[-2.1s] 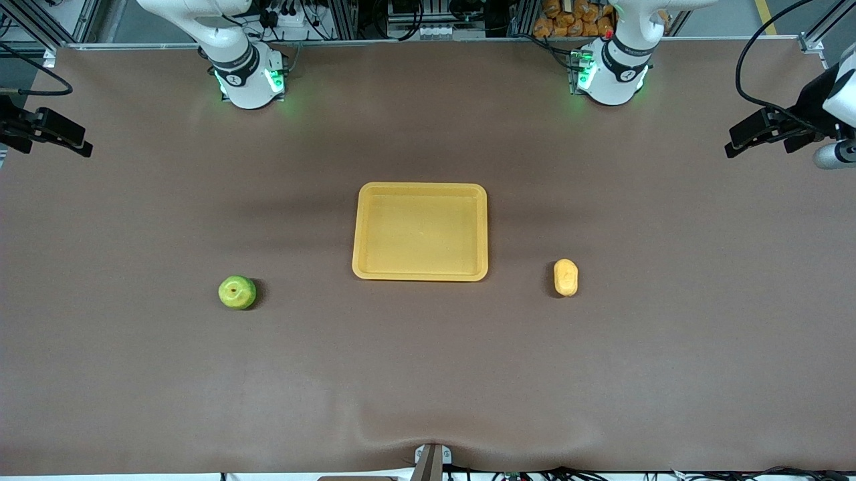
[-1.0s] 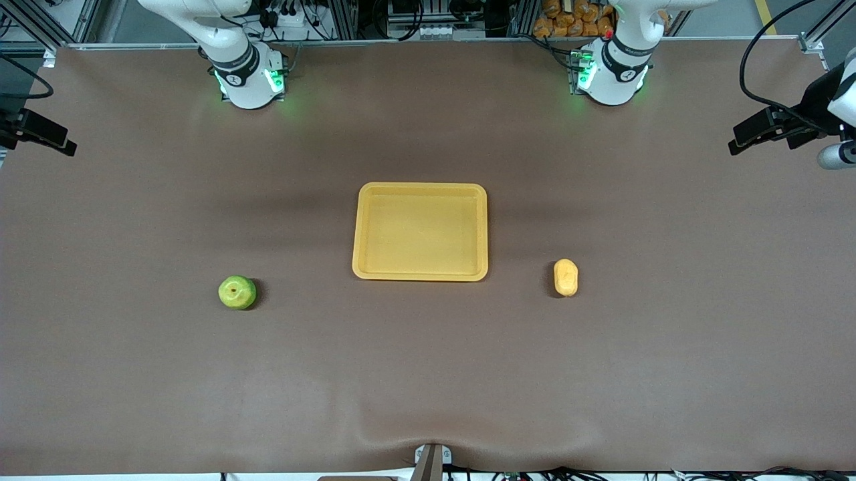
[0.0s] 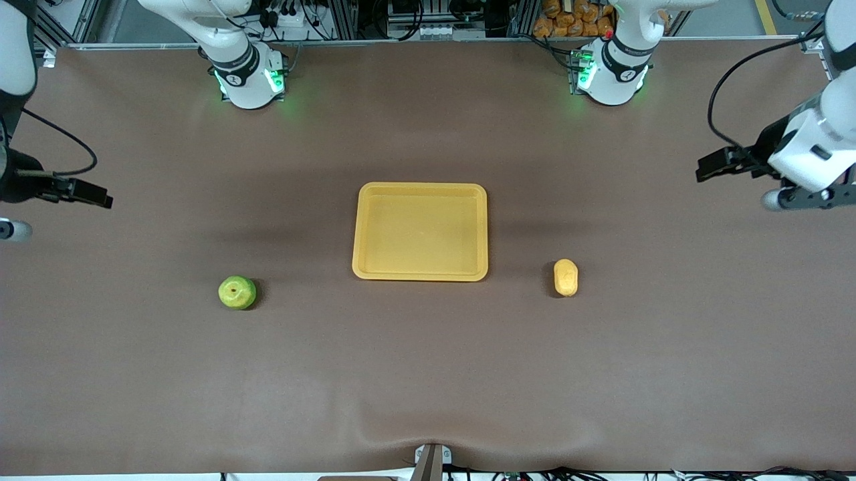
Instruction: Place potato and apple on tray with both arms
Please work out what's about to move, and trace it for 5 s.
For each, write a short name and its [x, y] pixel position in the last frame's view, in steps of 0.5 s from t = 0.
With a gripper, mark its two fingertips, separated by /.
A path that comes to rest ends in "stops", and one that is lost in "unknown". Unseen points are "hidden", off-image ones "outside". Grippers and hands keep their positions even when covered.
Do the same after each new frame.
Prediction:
green apple: [237, 293] [237, 293] [237, 293] [239, 293] [241, 293] [241, 292] [246, 284] [299, 265] [352, 242] [381, 229] [379, 228]
robot's left gripper: [706, 180]/[759, 175] [665, 209]/[714, 207] [638, 235]/[683, 231] [615, 261]/[655, 253] [586, 272]/[623, 264] [562, 278]/[599, 272] [552, 281]/[586, 277] [562, 283]/[583, 282] [564, 275]/[586, 273] [517, 247]/[539, 243] [490, 233]/[509, 225]
robot's right gripper: [59, 197]/[108, 202] [123, 260]/[166, 259] [151, 269]/[191, 261] [196, 290]/[233, 279] [222, 298]/[255, 285] [226, 297]/[255, 284] [228, 292]/[256, 278] [277, 268]/[308, 259] [339, 238]/[371, 236] [369, 226]/[400, 222] [366, 227]/[396, 226]

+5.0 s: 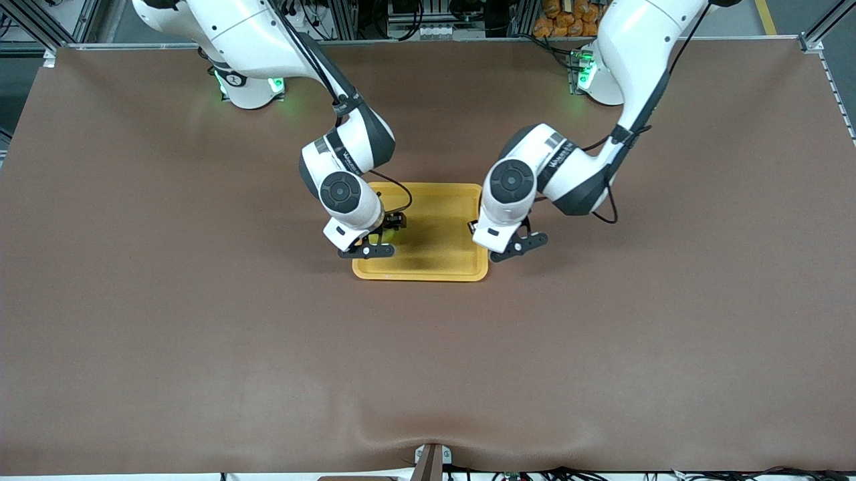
robot's left gripper: [489, 232]/[508, 224] [471, 221]/[488, 211] [457, 217]/[475, 209] [456, 216]/[474, 210] [455, 214]/[474, 209] [460, 215]/[479, 210] [463, 214]/[482, 209] [455, 216]/[488, 208] [471, 218]/[507, 207] [547, 222]/[594, 208] [653, 207]/[708, 194]
robot's right gripper: [365, 228]/[396, 226] [361, 229]/[395, 228] [338, 239]/[373, 241] [228, 250]/[267, 252] [116, 210]/[162, 212] [70, 189]/[121, 190] [66, 165]/[117, 166] [41, 155]/[96, 156] [35, 153]/[90, 155] [30, 152]/[84, 154] [20, 150]/[74, 154]

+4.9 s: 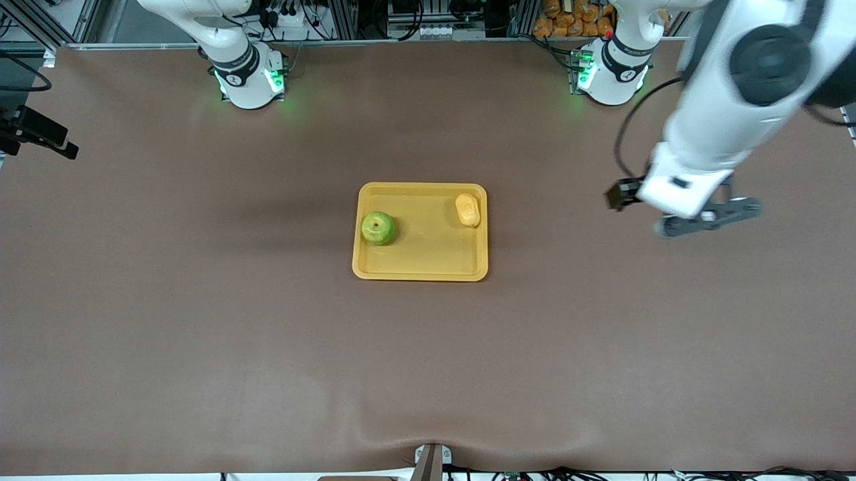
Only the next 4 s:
robot's left gripper: [628, 209]/[681, 194] [704, 195]/[765, 188] [732, 176]/[797, 174] [718, 155]/[781, 156] [721, 132]/[784, 132] [724, 131]/[787, 131] [732, 124]/[792, 121] stops

